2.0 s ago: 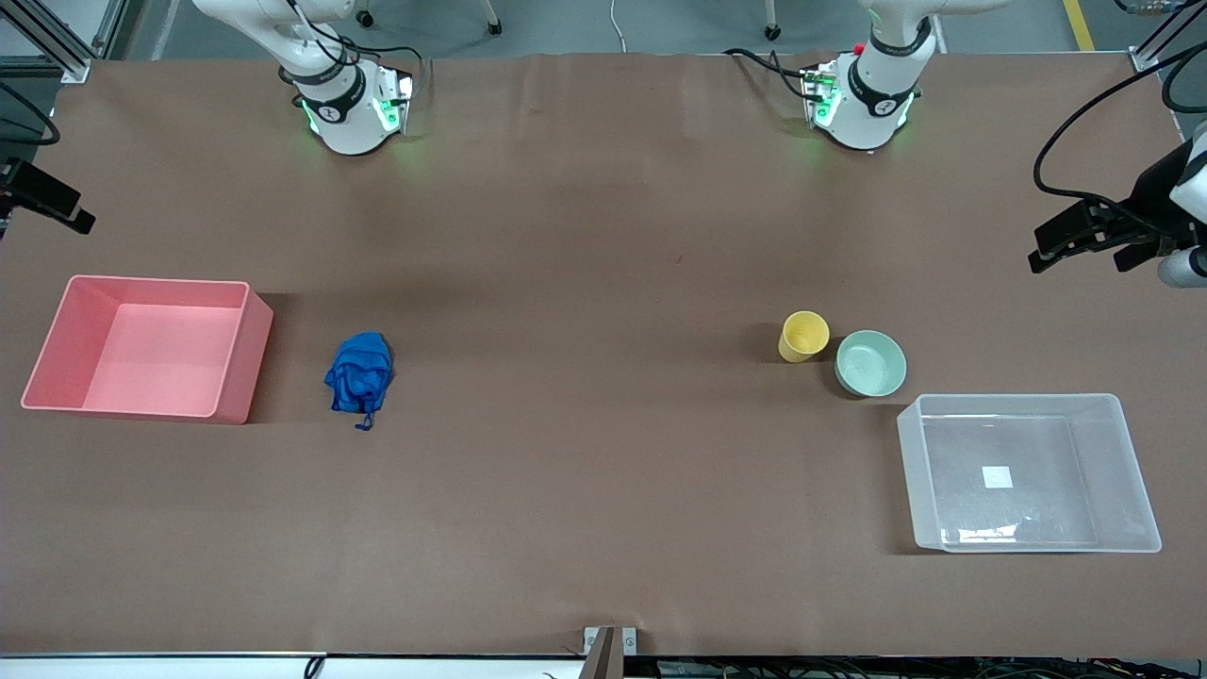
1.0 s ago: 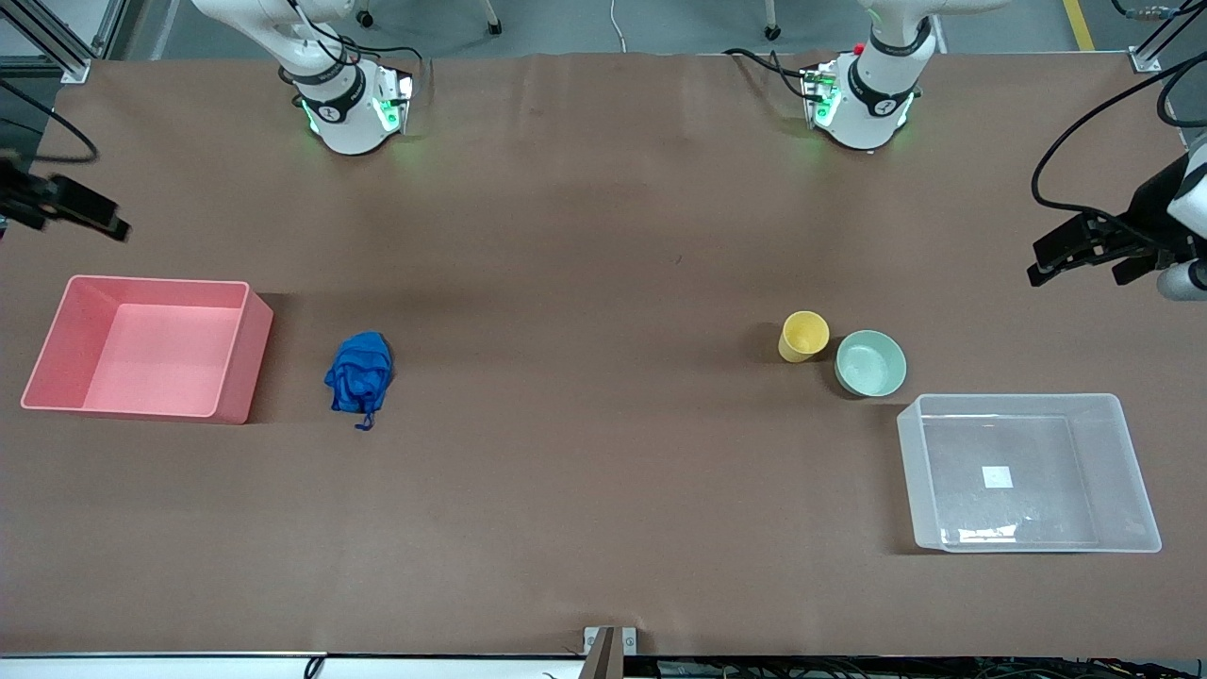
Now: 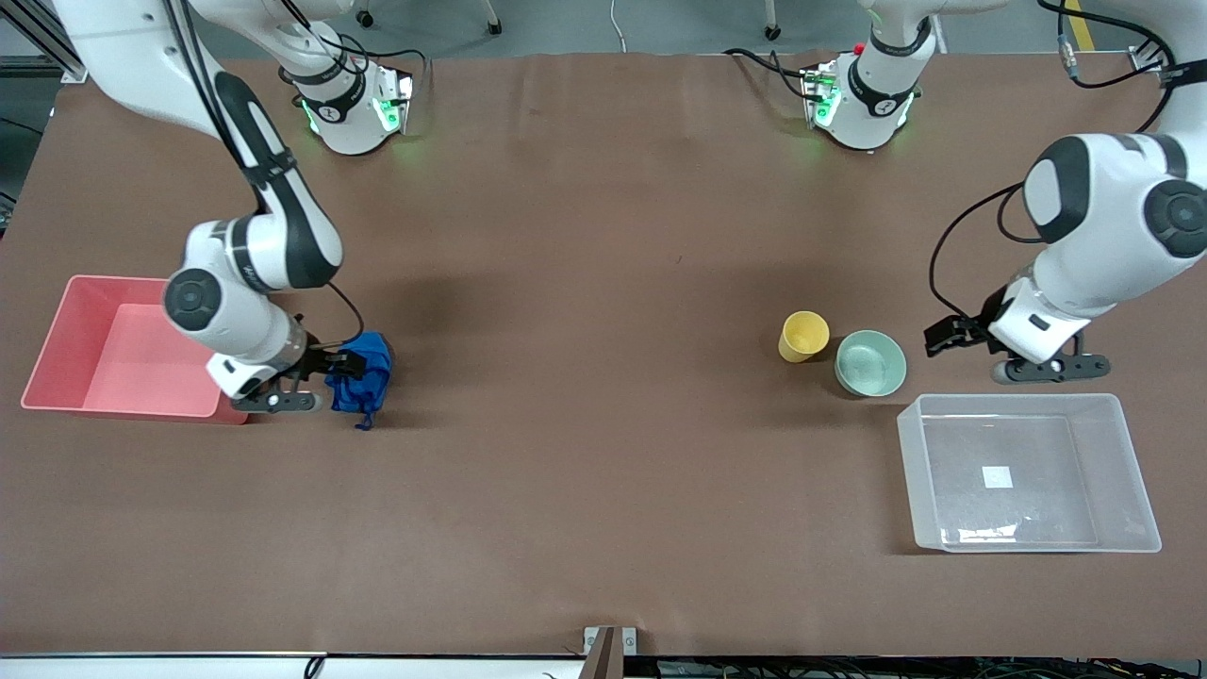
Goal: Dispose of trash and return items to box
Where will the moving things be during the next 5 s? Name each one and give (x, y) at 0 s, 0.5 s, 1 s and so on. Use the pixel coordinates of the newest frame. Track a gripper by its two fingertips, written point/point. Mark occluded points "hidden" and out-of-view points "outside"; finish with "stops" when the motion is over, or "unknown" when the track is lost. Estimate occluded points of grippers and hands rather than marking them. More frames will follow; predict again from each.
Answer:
crumpled blue cloth: (360, 375) (360, 375) (348, 373) (273, 356) (199, 339) (137, 325) (182, 335) (206, 339) stops
green bowl: (869, 362) (869, 362) (871, 363) (882, 369) (893, 375) (908, 385) (958, 424) (984, 449) (983, 459) stops
robot's left gripper: (930, 351)/(986, 348) (900, 354)/(950, 350) (883, 367)/(929, 364) (883, 372)/(910, 370) (896, 374)/(899, 374) (939, 386)/(942, 386) (1024, 428)/(1027, 428) (1016, 459)/(1018, 460) (1005, 466)/(1007, 466) (1015, 474)/(1030, 475) (1062, 457)/(1121, 464)
robot's right gripper: (308, 375)/(358, 375) (332, 380)/(375, 378) (345, 382)/(358, 382) (322, 362)/(329, 362) (161, 312)/(170, 312) (129, 331)/(136, 330) (180, 341)/(202, 339) (125, 337)/(179, 332) (82, 297)/(148, 307) (36, 213)/(109, 226) (33, 231)/(109, 239)

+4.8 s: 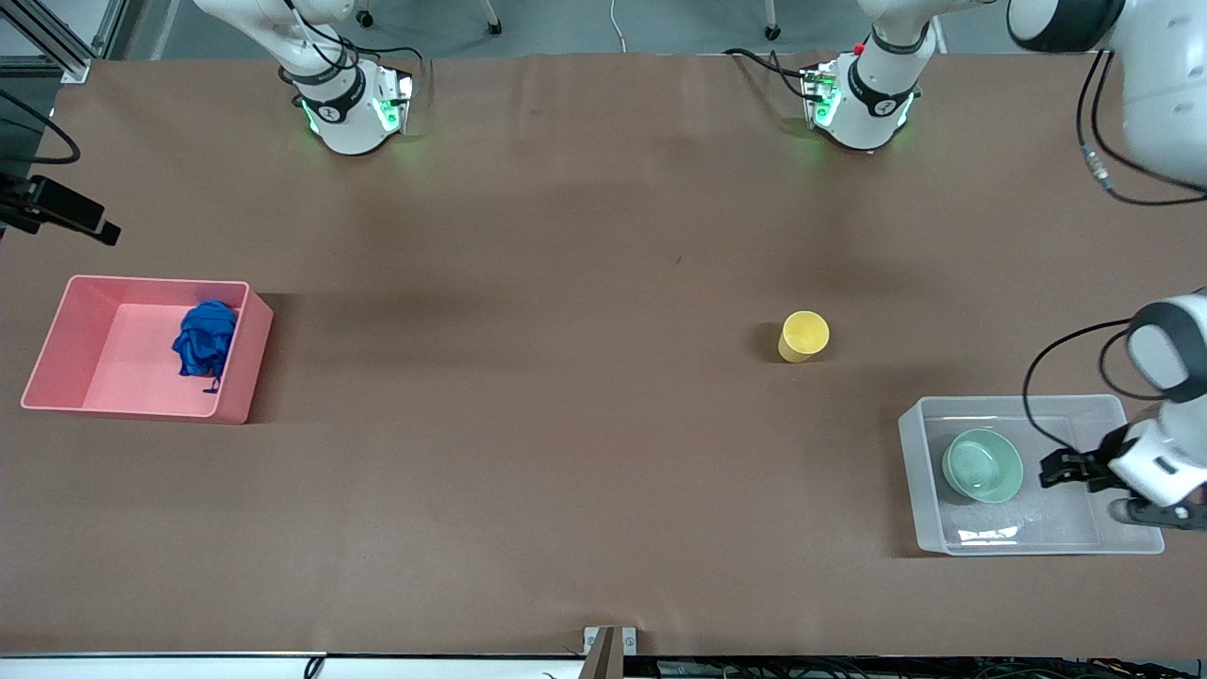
yellow cup: (803, 336) (803, 336) (803, 336) (803, 336) (803, 336) (805, 345) (840, 366) (952, 415) (1029, 458) (1018, 460) (1002, 467)
robot's left gripper: (1046, 481)/(1089, 485) (1045, 401)/(1107, 409) (945, 328)/(1000, 334) (849, 325)/(895, 330) (803, 332)/(842, 338) (814, 341)/(818, 341) (841, 367)/(843, 368) (990, 425)/(992, 426) (1063, 468)/(1065, 468) (1038, 465)/(1040, 466) (1021, 472)/(1027, 473)
robot's right gripper: (41, 226)/(113, 237) (14, 229)/(95, 236) outside/(77, 228) stops

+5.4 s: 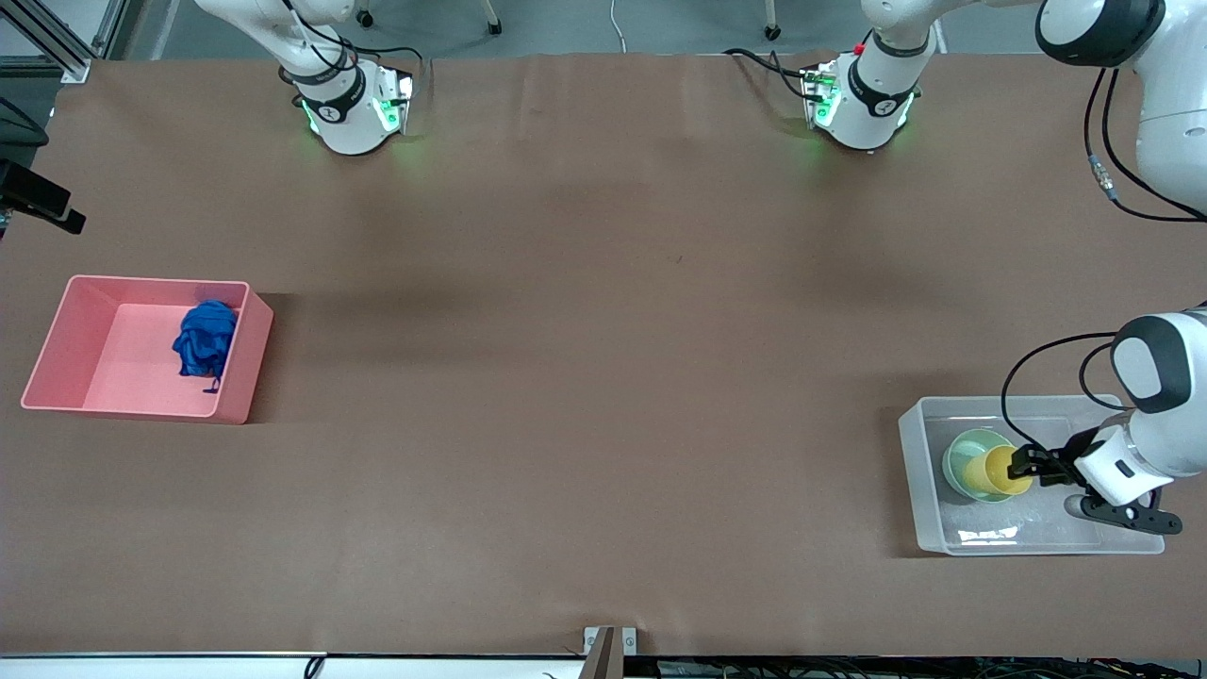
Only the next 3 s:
robot's left gripper: (1012, 475)/(1041, 481) (1053, 464)/(1122, 479) (1094, 374)/(1178, 387) (1096, 313)/(1183, 325) (1090, 316)/(1175, 329) (1085, 291)/(1173, 300) (1054, 263)/(1140, 270)

